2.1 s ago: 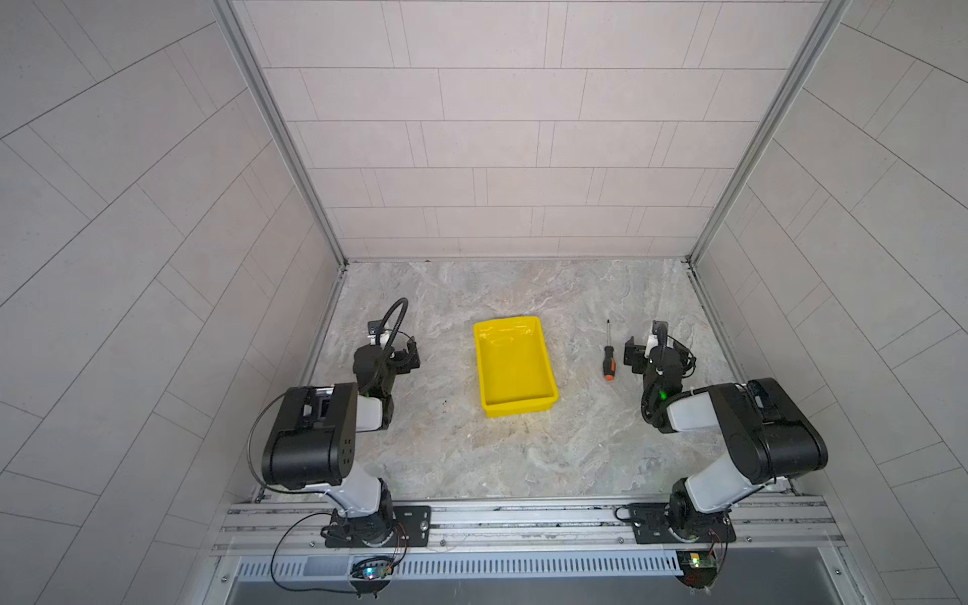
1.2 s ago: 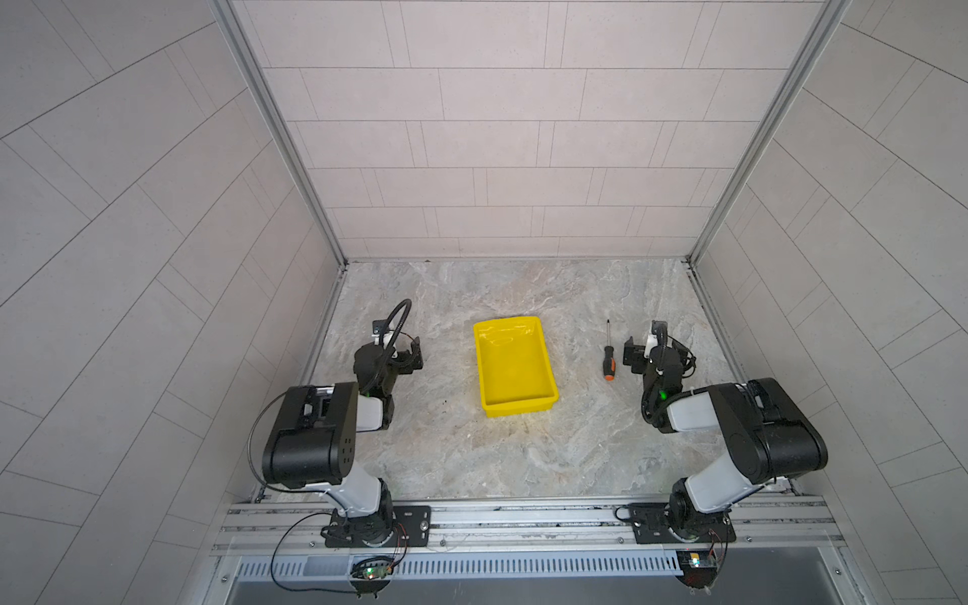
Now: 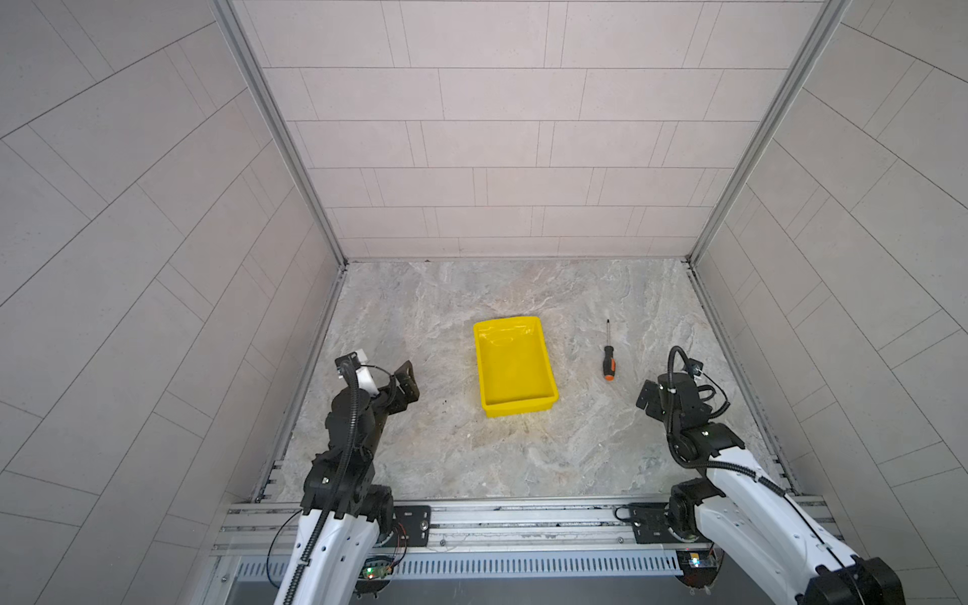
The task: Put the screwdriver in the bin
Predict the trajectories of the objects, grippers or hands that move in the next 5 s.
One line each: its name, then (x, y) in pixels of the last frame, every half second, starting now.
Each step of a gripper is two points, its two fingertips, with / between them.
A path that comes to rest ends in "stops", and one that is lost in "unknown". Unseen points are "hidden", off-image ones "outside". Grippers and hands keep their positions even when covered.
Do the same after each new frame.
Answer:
left gripper: (368, 371)/(408, 361) (349, 390)/(383, 380) (345, 396)/(380, 386) (351, 398)/(387, 389) (352, 398)/(389, 389) (351, 398)/(387, 389) (352, 398)/(388, 389) (363, 390)/(402, 384) (372, 386)/(413, 381) stops
right gripper: (646, 381)/(687, 390) (640, 378)/(679, 387) (608, 357)/(644, 361) (597, 361)/(629, 363) (599, 365)/(626, 365) (600, 368)/(620, 366) (603, 368)/(618, 366) (606, 371)/(619, 369) (610, 377)/(623, 375) (549, 392)/(563, 389) (511, 392)/(525, 389)

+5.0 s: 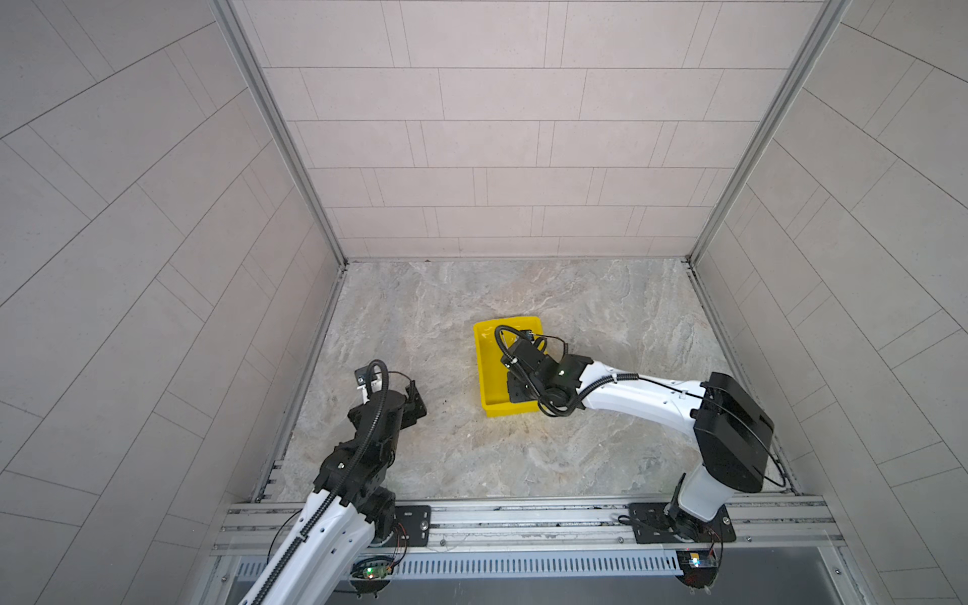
left gripper: (374, 384)/(414, 380) (374, 384)/(414, 380) (374, 384)/(414, 380) (374, 384)/(414, 380) (374, 384)/(414, 380) (374, 384)/(415, 379) (376, 382)/(416, 378) (377, 381)/(418, 377) (380, 369)/(421, 367) (383, 341)/(427, 343) (378, 345)/(421, 347)
right gripper: (511, 392)/(525, 389) (513, 387)/(526, 384) (504, 387)/(519, 384) (515, 362)/(547, 355) (568, 337)/(611, 326) (608, 343)/(655, 332) (617, 341)/(663, 336) (626, 339)/(671, 340) stops

